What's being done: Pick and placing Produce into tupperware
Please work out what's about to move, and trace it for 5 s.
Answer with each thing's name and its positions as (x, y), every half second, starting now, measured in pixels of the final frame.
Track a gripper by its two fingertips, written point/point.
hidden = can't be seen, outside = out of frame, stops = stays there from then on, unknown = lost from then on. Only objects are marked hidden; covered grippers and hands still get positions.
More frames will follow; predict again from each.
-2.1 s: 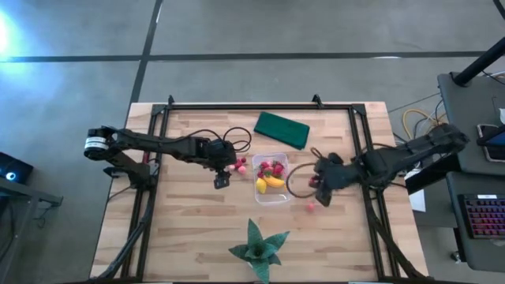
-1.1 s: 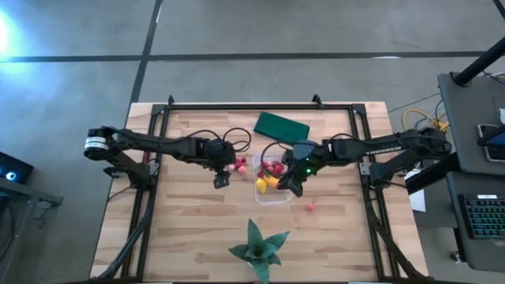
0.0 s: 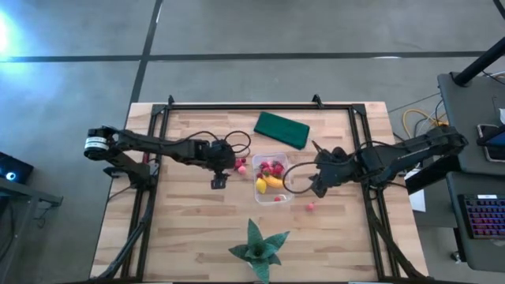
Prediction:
pink toy peach: (231, 167) hidden hidden hidden (236, 164) (247, 171) (261, 181) (275, 190) (280, 191) stops
robot's left gripper: (231, 162)/(231, 174) (235, 164)/(234, 175) (234, 161)/(234, 172) (230, 165)/(230, 174) (231, 165)/(231, 170) (262, 156)/(261, 161) (269, 165)/(269, 175) (250, 164)/(253, 175) (242, 169)/(246, 181) (238, 173)/(241, 184) (234, 175)/(237, 186)
robot's right gripper: (310, 177)/(316, 167) (310, 177)/(318, 168) (310, 177)/(318, 168) (310, 175)/(317, 167) (310, 175)/(317, 166) (311, 179)/(318, 170) (311, 182)/(318, 173) (317, 204)/(320, 192) (310, 214)/(312, 202) stops

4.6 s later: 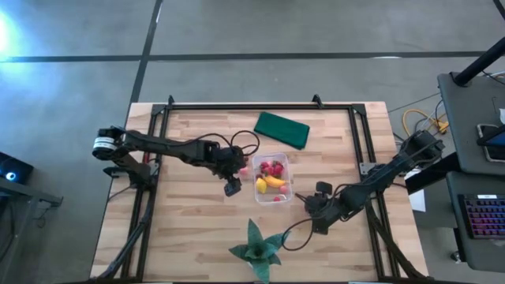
pink toy peach: hidden hidden hidden hidden (307, 187) (288, 186) (281, 187) (279, 190) (277, 193) stops
robot's left gripper: (238, 173)/(241, 184) (234, 175)/(237, 186) (234, 175)/(237, 186) (234, 175)/(237, 186) (234, 175)/(237, 186) (235, 175)/(237, 186) (234, 170)/(236, 182) (220, 146)/(223, 158) (224, 140)/(222, 151) (222, 145)/(220, 156) (222, 147)/(220, 155)
robot's right gripper: (309, 214)/(310, 205) (308, 213)/(309, 203) (307, 213)/(309, 203) (307, 210)/(308, 204) (309, 193)/(310, 188) (285, 187)/(286, 182) (278, 183)/(281, 172) (299, 170)/(304, 160) (311, 169)/(317, 162) stops

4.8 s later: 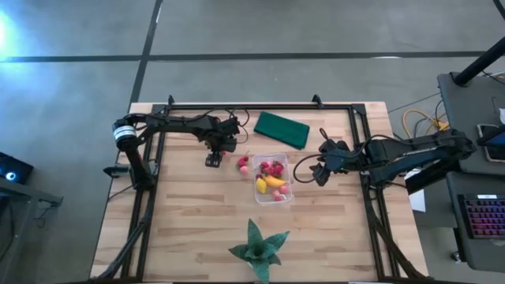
red toy strawberry: (221, 151) (223, 151) (225, 149) (244, 161) (264, 174) (271, 192) stops
robot's left gripper: (222, 146)/(220, 157) (223, 147)/(222, 153) (225, 146)/(224, 152) (243, 145)/(243, 151) (265, 172)/(264, 178) (257, 160)/(257, 173) (237, 152)/(236, 165) (240, 151)/(240, 162) (242, 153)/(241, 163) (243, 157)/(243, 167) (243, 158)/(243, 167)

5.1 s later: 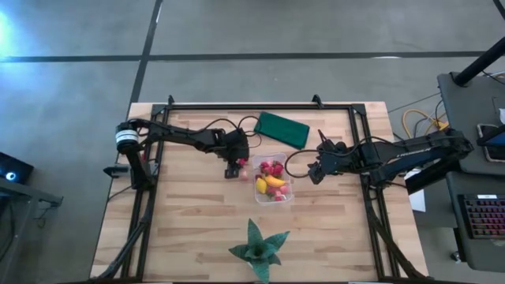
red toy strawberry: (241, 163) (246, 162) (259, 163) (270, 190) (267, 196) stops
robot's left gripper: (243, 158)/(243, 167) (245, 153)/(245, 159) (261, 159)/(260, 165) (264, 154)/(264, 166) (241, 148)/(244, 158) (243, 151)/(245, 160) stops

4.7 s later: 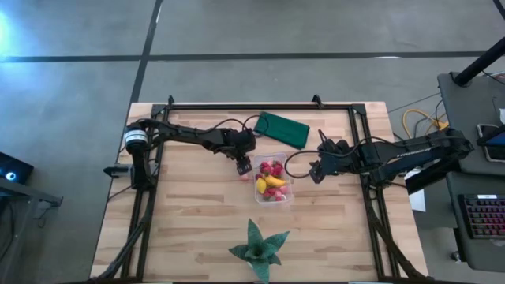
robot's left gripper: (245, 152)/(248, 160) (248, 155)/(250, 160) (246, 155)/(248, 160) (248, 155)/(250, 158) (247, 152)/(248, 154) (265, 172)/(264, 175) (266, 171)/(266, 176) (258, 165)/(258, 177) (245, 166)/(243, 178) (247, 167)/(245, 179) (248, 169)/(247, 181)

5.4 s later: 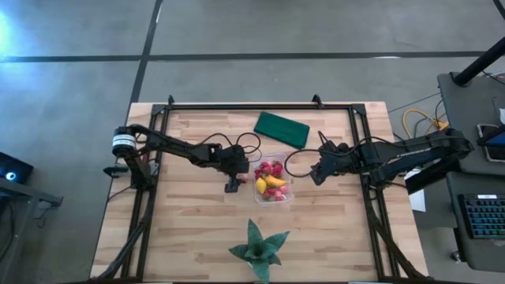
pink toy peach: (244, 176) (244, 175) (248, 171) (260, 169) (278, 175) (282, 176) stops
robot's left gripper: (247, 170)/(246, 182) (247, 172)/(247, 180) (250, 168)/(250, 173) (263, 167)/(262, 172) (268, 164)/(266, 177) (247, 163)/(249, 176) (227, 163)/(225, 176) (206, 163)/(200, 177) (200, 167)/(193, 180) (201, 166)/(196, 179) (202, 160)/(200, 171)
robot's right gripper: (312, 167)/(320, 160) (313, 167)/(321, 160) (313, 167)/(321, 160) (313, 167)/(321, 160) (313, 167)/(321, 160) (308, 171)/(315, 163) (314, 170)/(317, 158) (331, 168)/(329, 158) (334, 164)/(332, 153) (347, 158)/(344, 146) (333, 165)/(330, 154)

